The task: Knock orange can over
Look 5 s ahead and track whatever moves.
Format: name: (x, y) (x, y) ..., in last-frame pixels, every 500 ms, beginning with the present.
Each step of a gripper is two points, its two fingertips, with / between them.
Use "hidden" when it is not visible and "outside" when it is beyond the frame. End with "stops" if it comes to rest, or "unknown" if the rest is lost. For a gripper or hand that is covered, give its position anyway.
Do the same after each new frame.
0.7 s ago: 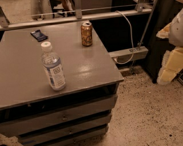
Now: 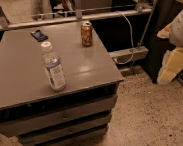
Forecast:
robot gripper: (162, 82)/(159, 35) (149, 72)/(156, 35) (139, 62)/(151, 30) (132, 52)/(146, 22) (124, 46)/(138, 18) (116, 42)/(129, 16) (108, 37)/(120, 13) (102, 38)/(113, 19) (95, 39)/(106, 25) (88, 41)/(96, 28) (83, 42)/(89, 27)

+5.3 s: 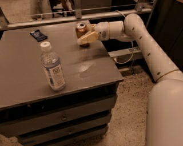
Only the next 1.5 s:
orange can: (83, 34) (66, 48) (63, 49) (62, 49)
robot gripper: (79, 42)/(85, 27) (75, 41)/(80, 26) (83, 39)/(91, 21) (91, 38)/(100, 17)

